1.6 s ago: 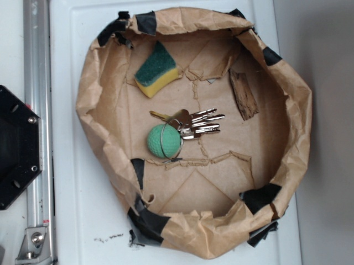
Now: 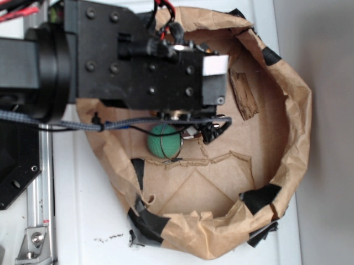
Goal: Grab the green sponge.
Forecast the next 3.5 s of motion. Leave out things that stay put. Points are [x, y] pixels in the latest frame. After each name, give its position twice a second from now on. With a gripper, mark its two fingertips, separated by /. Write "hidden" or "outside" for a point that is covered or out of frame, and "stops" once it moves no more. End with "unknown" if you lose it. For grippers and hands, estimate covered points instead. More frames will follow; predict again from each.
black robot gripper: [178, 113]/[169, 65] [164, 94]/[155, 52] [162, 88]/[154, 52] [161, 86]/[154, 55] [160, 84]/[153, 56] [158, 83]/[152, 57] [165, 91]/[159, 64] [180, 110]/[174, 77]

